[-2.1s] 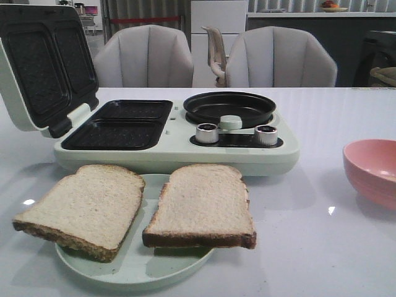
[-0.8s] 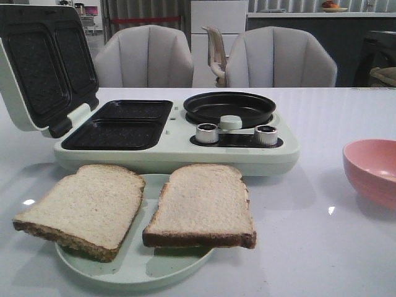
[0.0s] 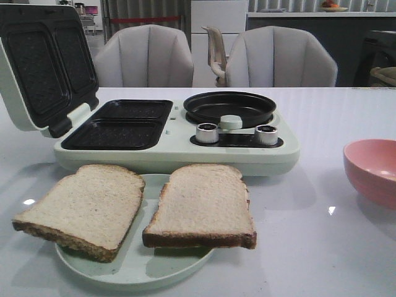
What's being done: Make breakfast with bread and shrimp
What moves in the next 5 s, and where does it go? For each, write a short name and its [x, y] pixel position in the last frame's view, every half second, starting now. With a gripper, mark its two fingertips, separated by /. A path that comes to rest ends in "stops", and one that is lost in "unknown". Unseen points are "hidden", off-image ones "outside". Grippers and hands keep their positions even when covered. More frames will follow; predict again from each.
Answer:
bread slice: [82, 210] [82, 210] [82, 210] [82, 210] [82, 210] [85, 210] [89, 206] [97, 182] [100, 125] [118, 88] [143, 69]
robot's left gripper: outside outside outside outside [37, 159]/[30, 214] [68, 176]/[60, 226] [68, 194]/[62, 225] [63, 176]/[61, 192] [49, 93]/[50, 109] [83, 15]/[88, 29] [119, 44]/[122, 54]

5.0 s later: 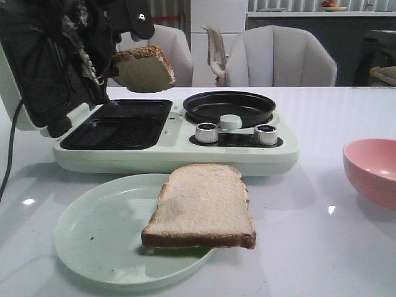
bread slice: [142, 69] [151, 73] [138, 78] [135, 88] [133, 94] [132, 98] [130, 102] stops
robot's left gripper: [117, 40]/[121, 50] [131, 48]/[134, 57] [115, 55]/[119, 63] [115, 67]/[119, 79] [122, 61]/[128, 78] [110, 53]/[119, 82] [75, 40]/[101, 71] outside outside outside outside
robot's right gripper: outside outside outside outside outside outside outside outside outside [344, 141]/[391, 166] [230, 202]/[270, 224]

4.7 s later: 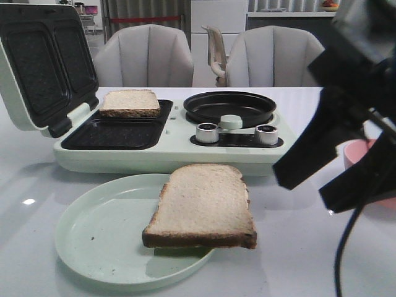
bread slice: [201, 207] [202, 203] [202, 198] [197, 174] [158, 86] [113, 88] [100, 115] [99, 124] [101, 128] stops
robot's right gripper: [285, 171]/[328, 195] [220, 203]/[257, 224] [220, 208]/[239, 219] [214, 156]/[232, 168] [171, 63]/[187, 76] [130, 80]/[142, 91] [114, 92]/[140, 113] [129, 77]/[158, 92] [253, 36]/[291, 38] outside outside

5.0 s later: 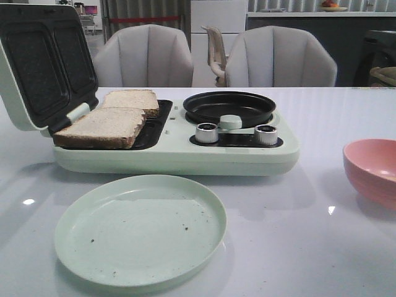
mint green sandwich maker lid: [45, 67] [45, 67] [45, 67] [45, 67] [72, 73] [104, 83] [115, 100] stops
robot's left gripper: outside outside outside outside [9, 21]/[14, 16] outside outside outside outside stops

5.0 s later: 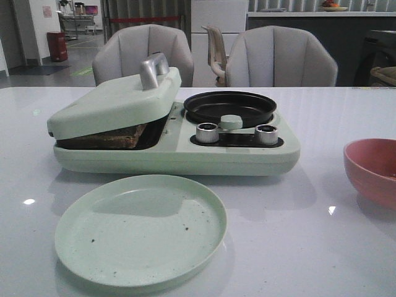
pink bowl: [379, 172] [379, 172] [371, 150] [353, 97] [276, 13] [250, 2] [250, 0] hidden [246, 10] [280, 26] [338, 47]
orange shrimp: hidden hidden hidden [356, 109] [276, 35] hidden hidden hidden [228, 104] [207, 108] [208, 108]

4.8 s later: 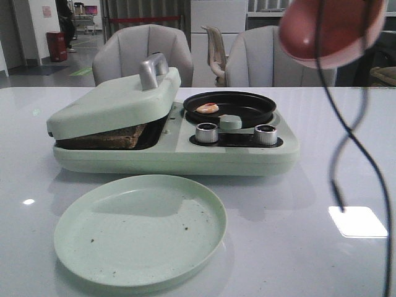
pink bowl: [332, 26] [347, 76] [362, 127] [377, 177] stops

